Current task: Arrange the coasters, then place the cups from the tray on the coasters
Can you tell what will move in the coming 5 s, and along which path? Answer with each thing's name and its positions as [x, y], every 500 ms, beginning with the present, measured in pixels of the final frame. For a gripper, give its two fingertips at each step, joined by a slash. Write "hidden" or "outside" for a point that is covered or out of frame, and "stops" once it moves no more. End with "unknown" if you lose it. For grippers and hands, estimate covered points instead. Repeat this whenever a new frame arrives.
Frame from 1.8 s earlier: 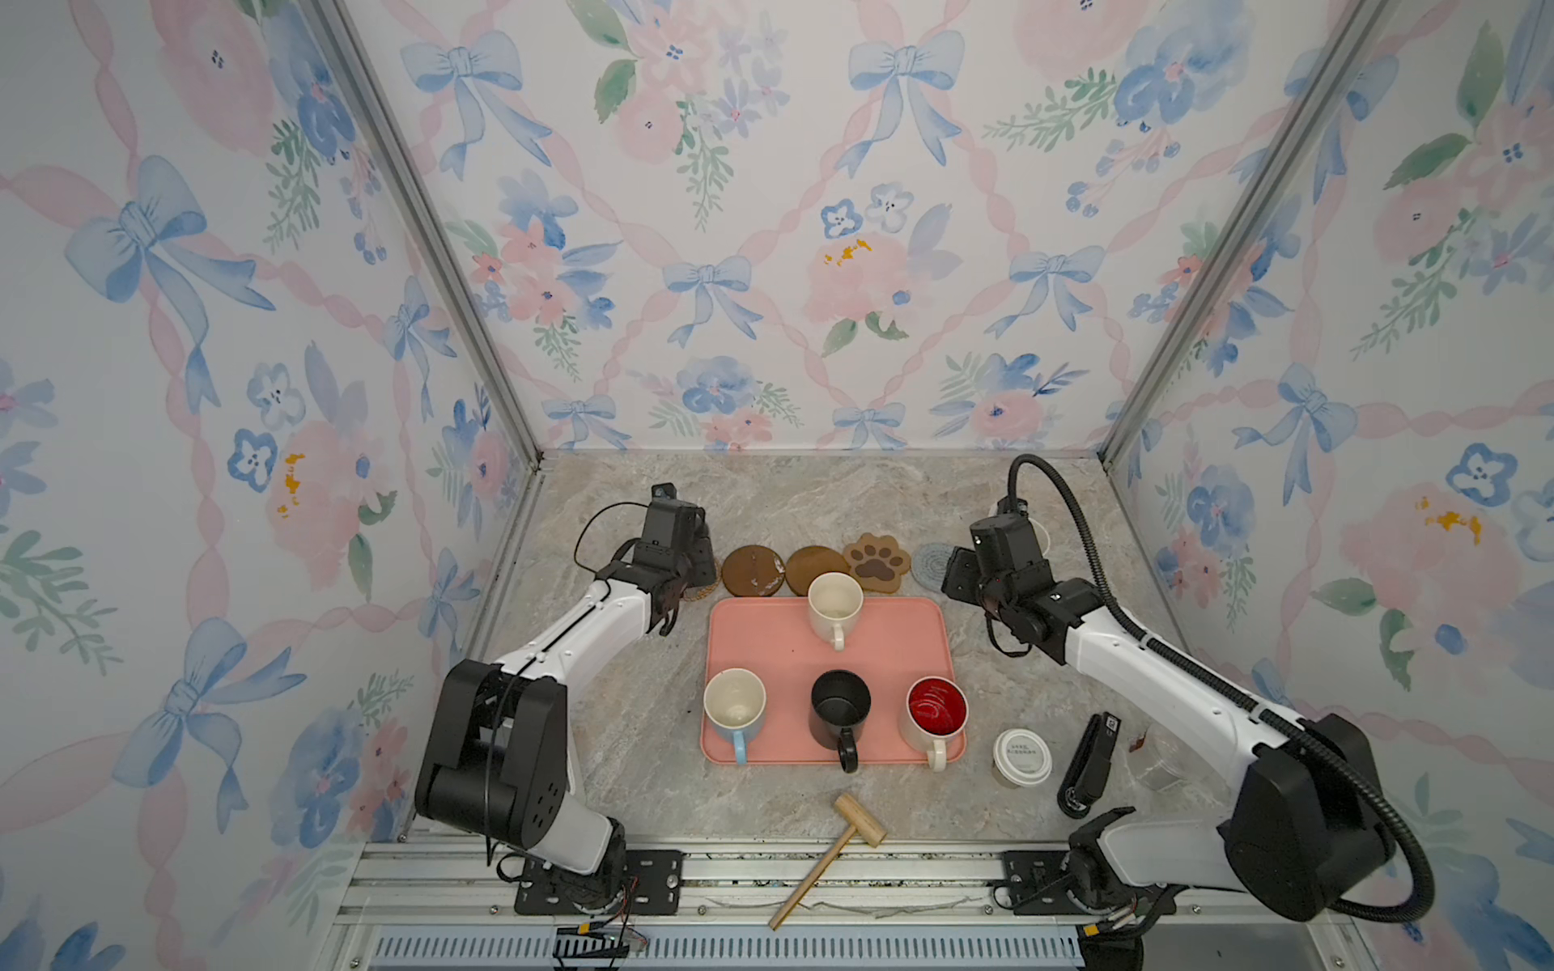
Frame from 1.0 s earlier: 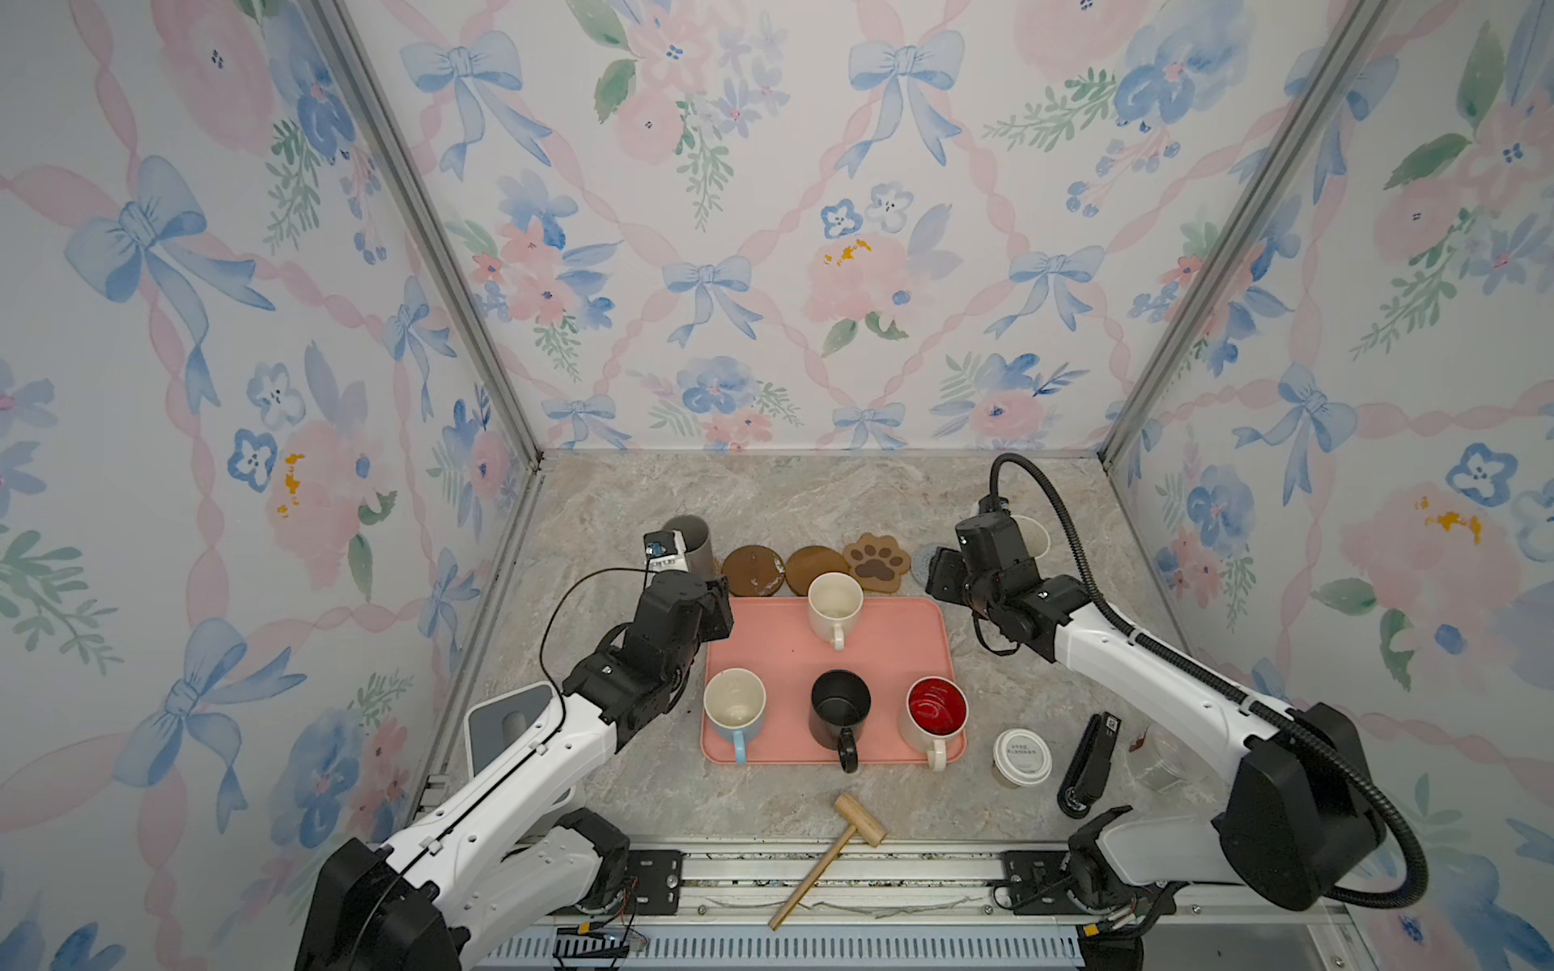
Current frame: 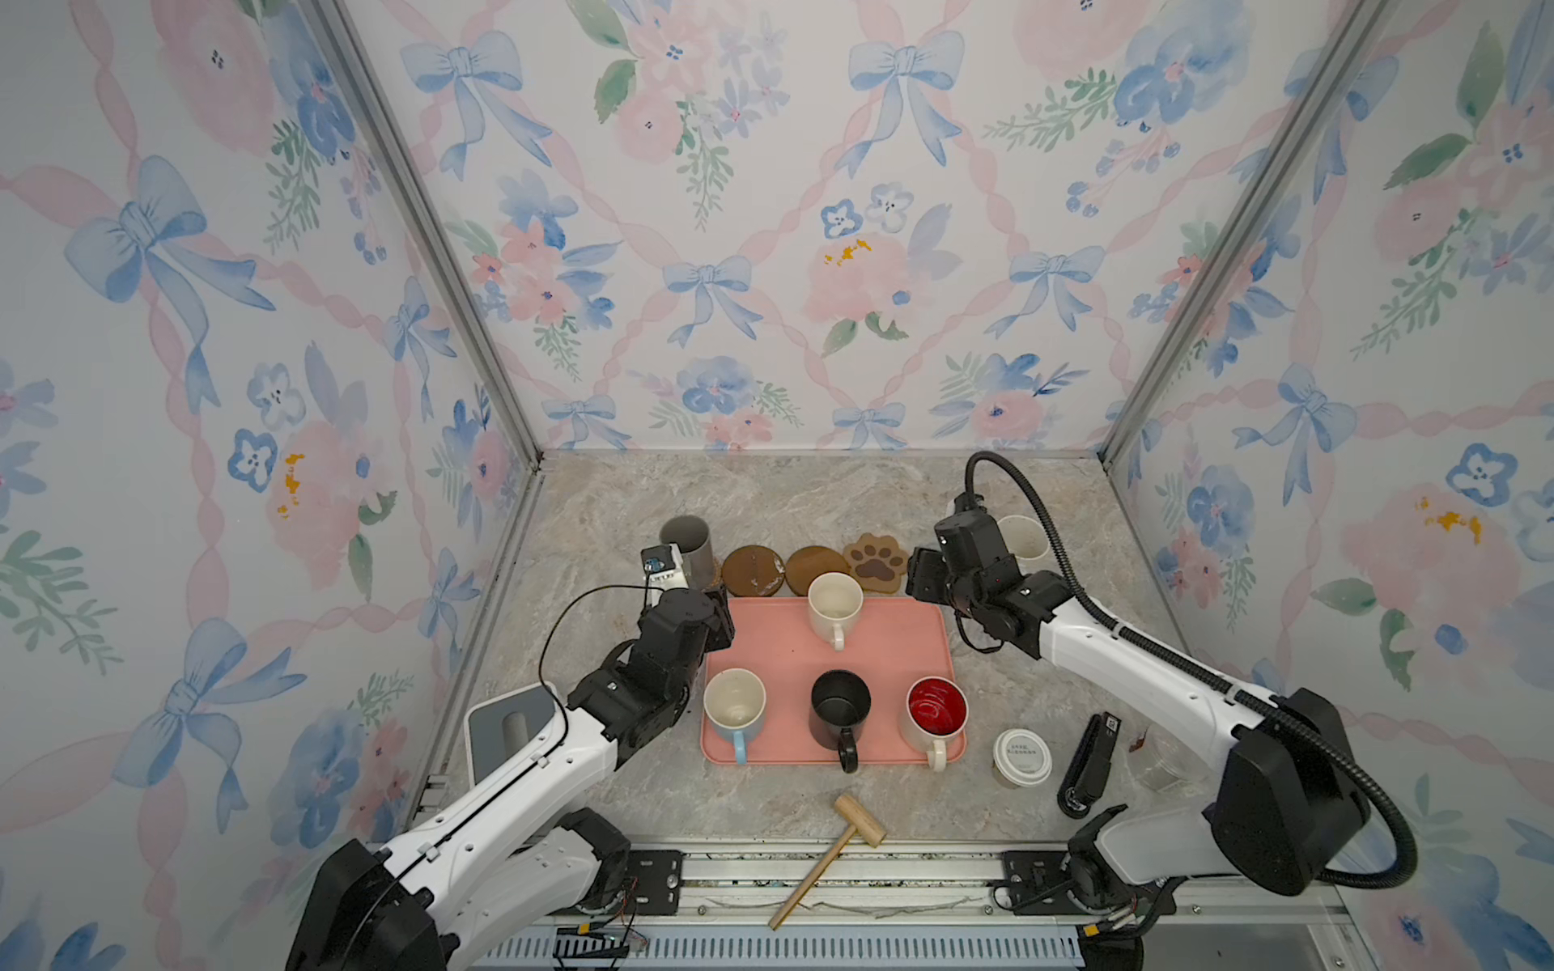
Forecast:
robot's right gripper: [908, 564]/[945, 570] [906, 617]/[946, 611] [928, 679]/[964, 674] [922, 746]/[955, 740] [923, 768]/[957, 764] [918, 763]/[951, 761] [914, 754]/[947, 754] [915, 751]/[946, 752] [920, 750]/[945, 751] [923, 750]/[937, 750] [934, 750]/[941, 750]

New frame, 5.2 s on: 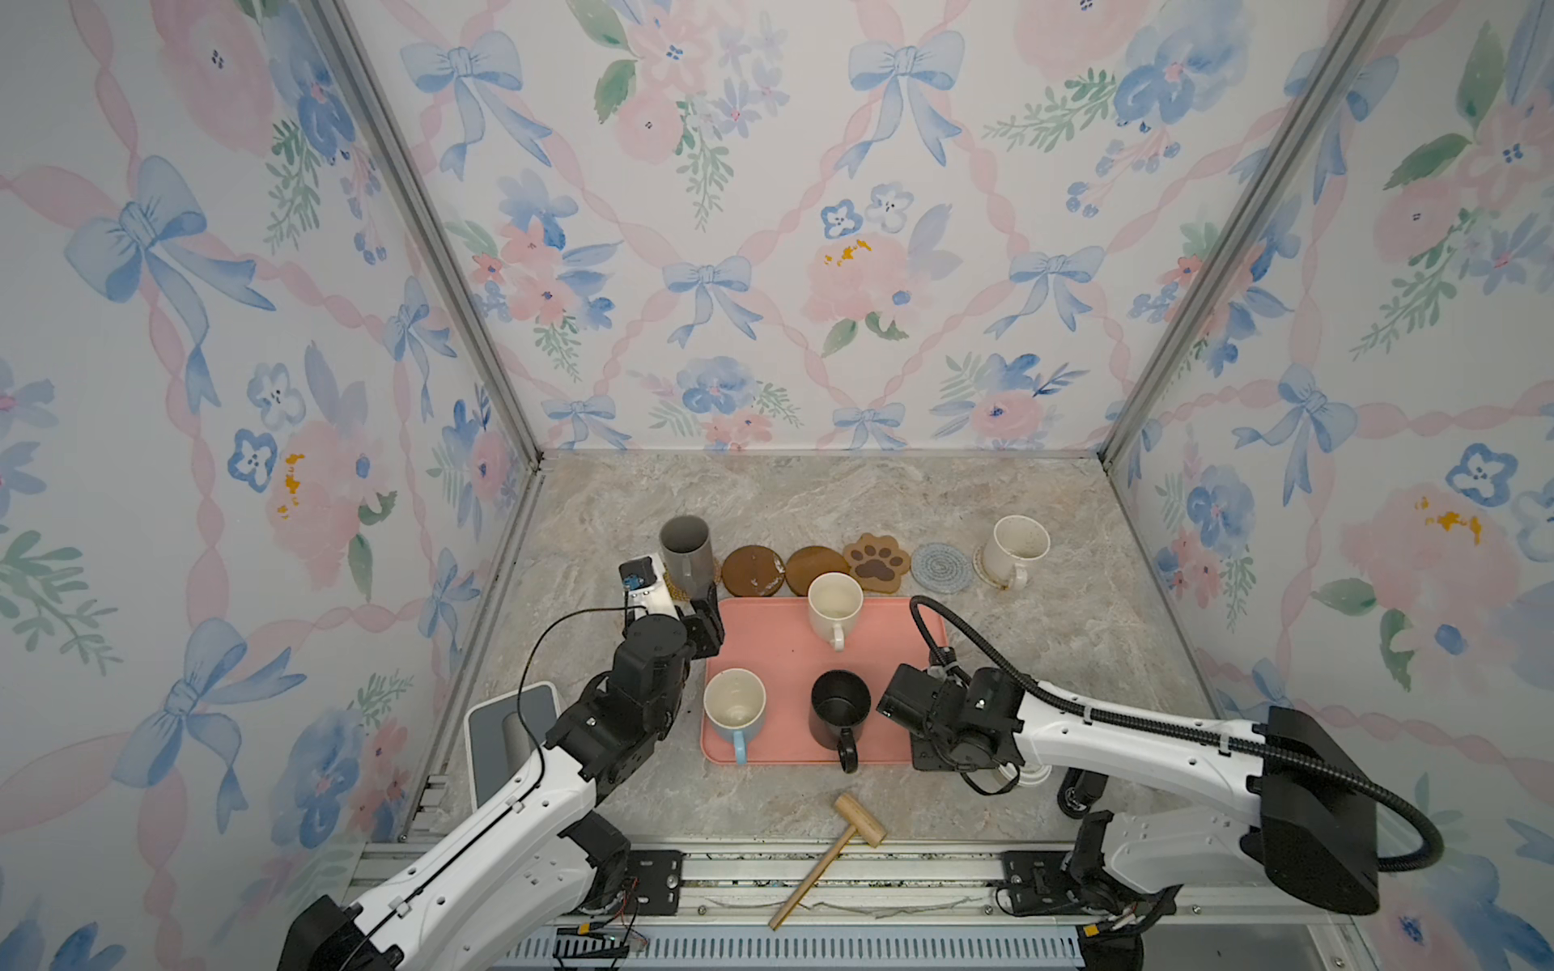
white mug with red interior: hidden hidden hidden [964, 583] [955, 543] stops
robot's right gripper: [935, 747]/[943, 747] [940, 721]/[948, 721] [952, 672]/[960, 672] [957, 616]/[964, 616] [947, 573]/[954, 574] stops

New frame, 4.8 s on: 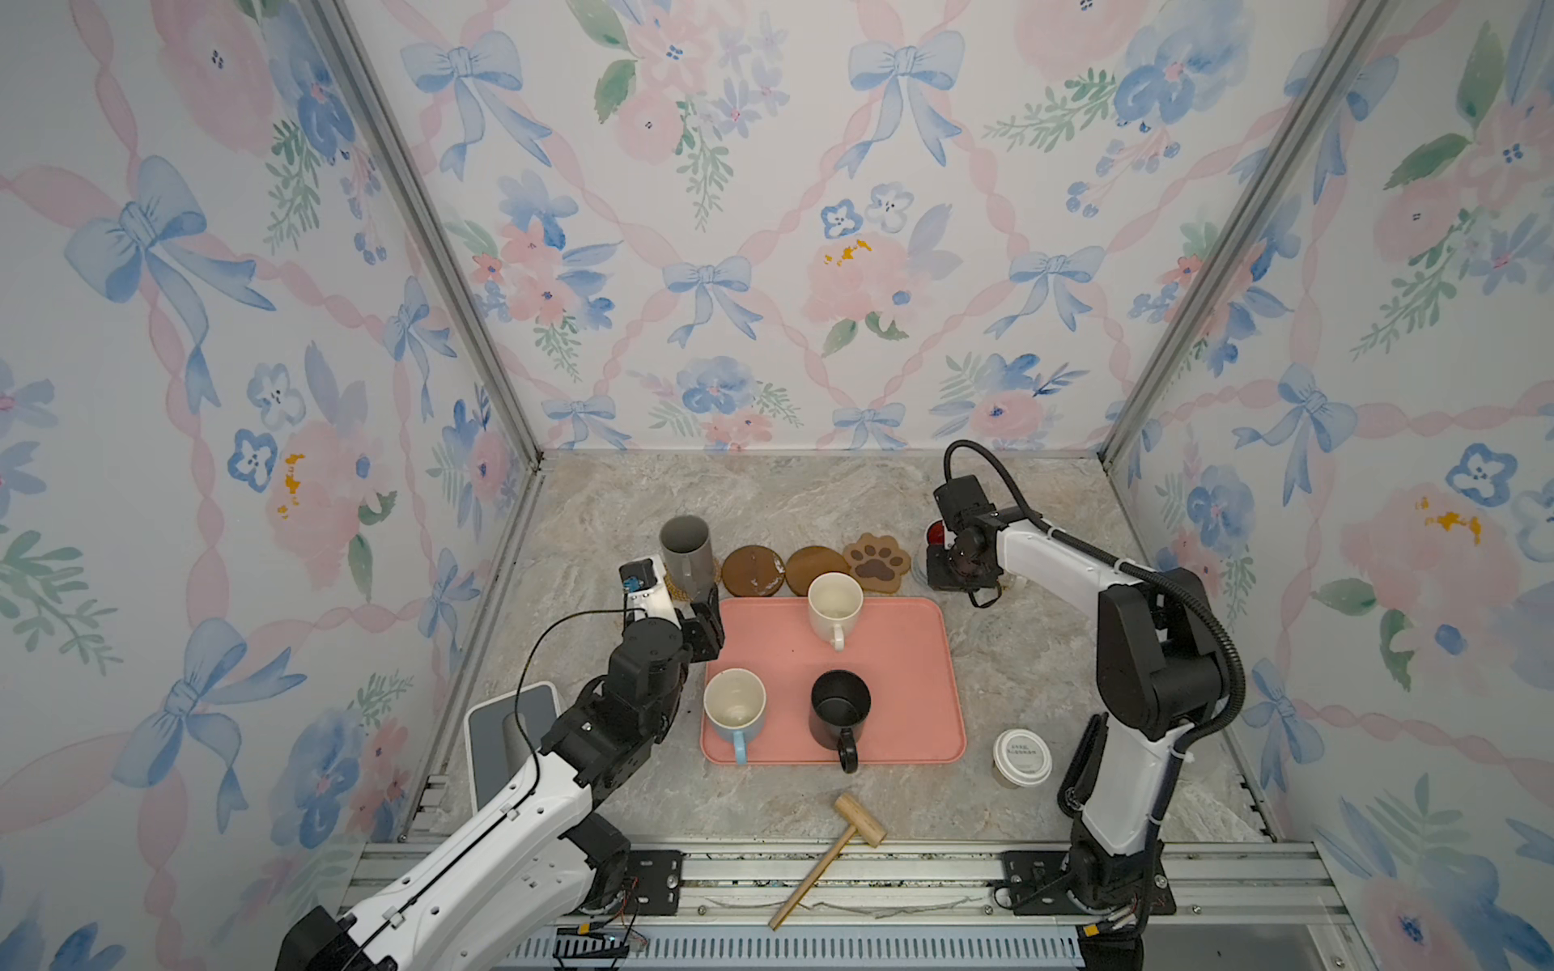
robot's left gripper: [672, 594]/[713, 587] [671, 594]/[712, 587] [669, 595]/[710, 588] [667, 599]/[710, 595] [688, 615]/[728, 617] [721, 665]/[753, 670] [729, 715]/[758, 721] [724, 733]/[753, 736] [720, 747]/[749, 748] stops
robot's right gripper: [944, 580]/[950, 580] [939, 580]/[953, 581] [937, 582]/[962, 584] [930, 562]/[968, 562] [920, 541]/[961, 544] [891, 552]/[930, 553] [884, 550]/[922, 551] [881, 553]/[919, 553] stops

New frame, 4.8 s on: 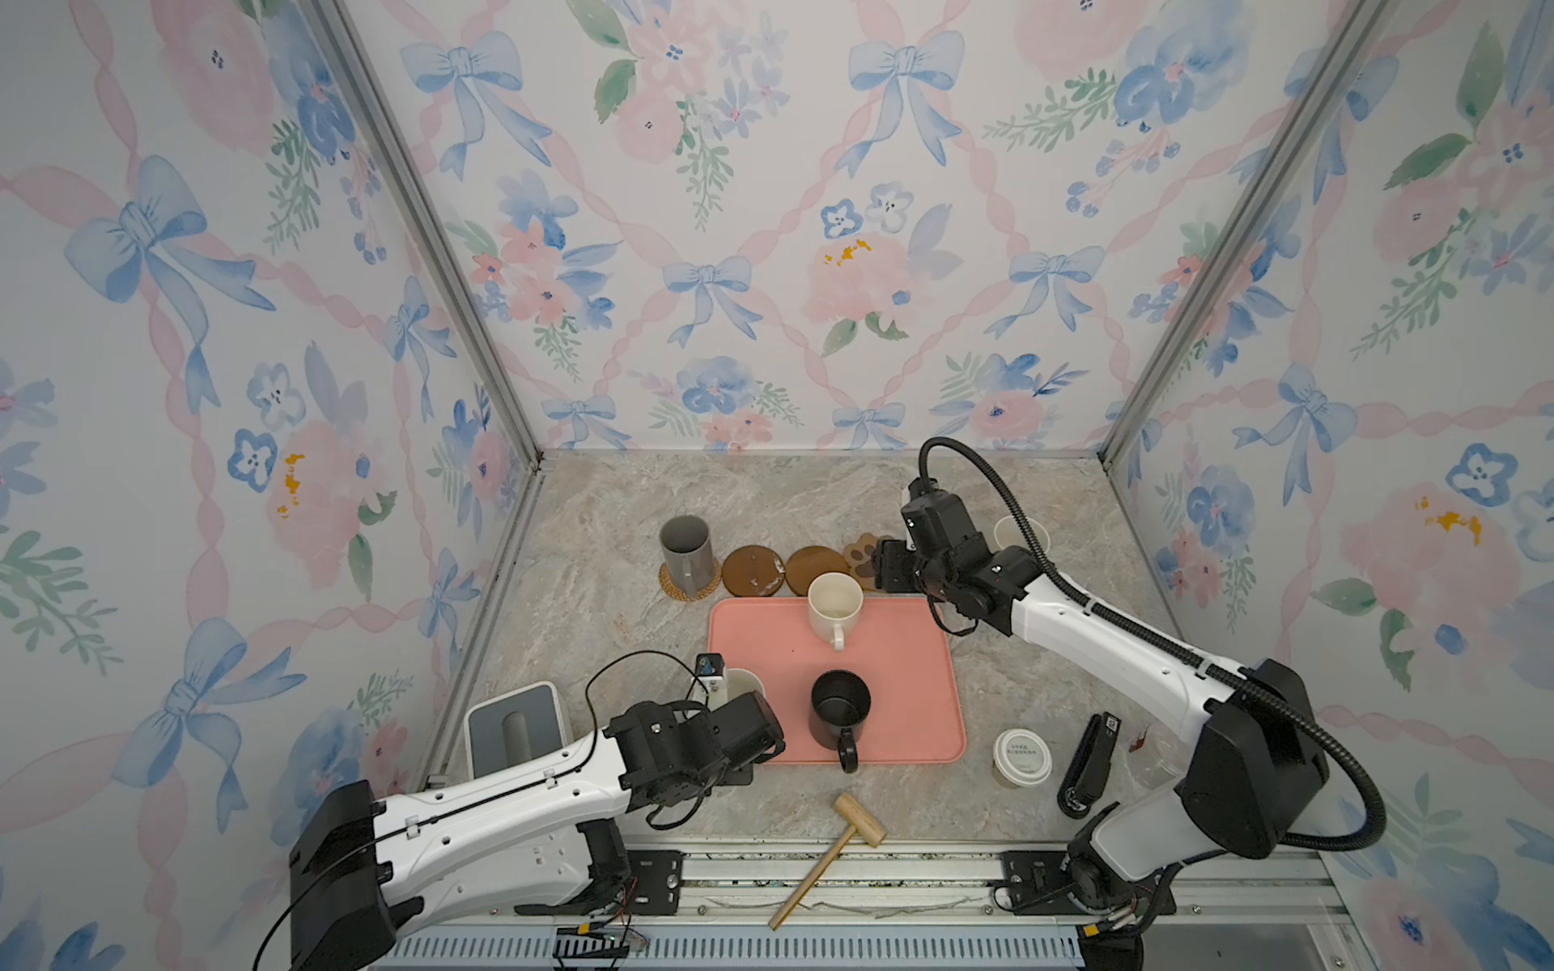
light blue mug: [733, 711] [733, 708] [733, 705] [735, 702] [736, 700] [738, 688] [740, 655] [740, 606] [743, 575] hidden hidden
robot's left gripper: [710, 749]/[741, 748] [711, 746]/[739, 745] [718, 739]/[744, 738] [725, 735]/[745, 734] [730, 734]/[737, 734] [728, 732]/[734, 732] [740, 687]/[746, 686] [739, 640]/[745, 640] [745, 595]/[750, 595] [751, 570]/[756, 570] [754, 574]/[759, 574]

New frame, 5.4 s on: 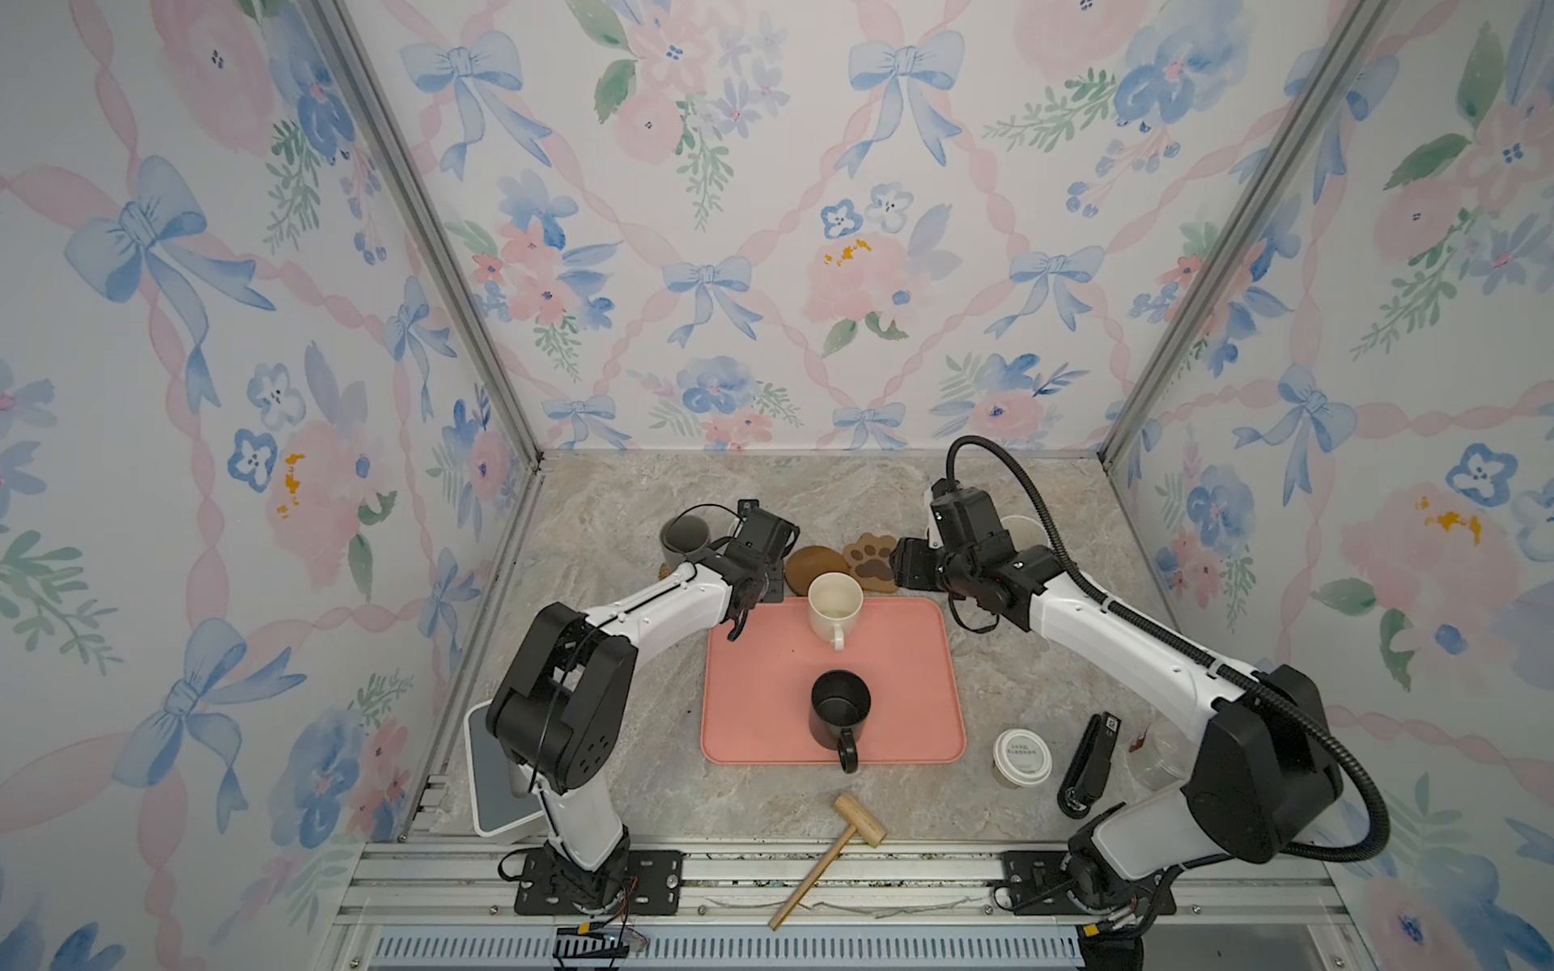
robot's left gripper: [751, 575]/[756, 575] [750, 578]/[755, 578] [751, 578]/[756, 578] [751, 578]/[756, 578] [749, 572]/[761, 572] [746, 571]/[765, 571] [746, 553]/[767, 553] [747, 570]/[766, 570] [721, 591]/[743, 592] stops
robot's right gripper: [892, 558]/[925, 561] [891, 558]/[925, 561] [891, 558]/[925, 561] [891, 558]/[925, 561] [890, 559]/[924, 562] [890, 560]/[924, 563] [888, 561]/[922, 564] [883, 569]/[923, 567] [868, 647]/[912, 631] [854, 722]/[896, 705] [838, 753]/[872, 740]

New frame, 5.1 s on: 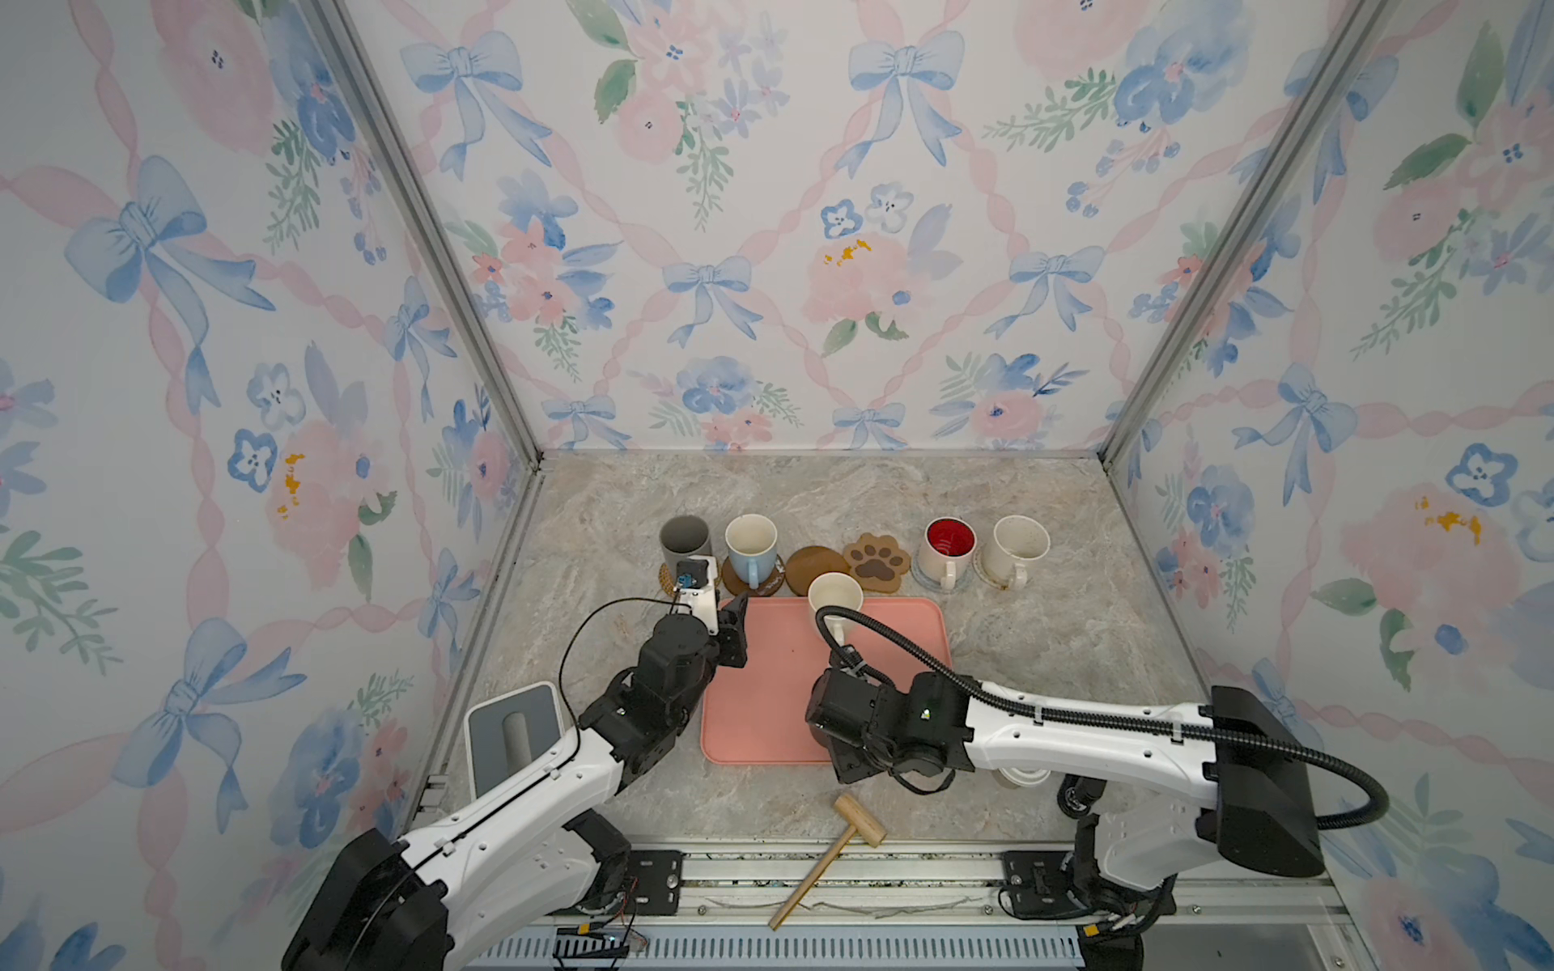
black mug: [840, 714] hidden hidden hidden hidden hidden hidden [901, 675] [904, 654] [910, 619] [903, 600]
robot's right gripper: [833, 754]/[866, 742] [831, 760]/[861, 750] [834, 753]/[859, 746] [833, 751]/[855, 745] [841, 753]/[851, 751] [850, 749]/[858, 747] [874, 750]/[882, 748] [896, 726]/[904, 724] [927, 689]/[935, 687] [919, 649]/[927, 648] [910, 611]/[918, 610]

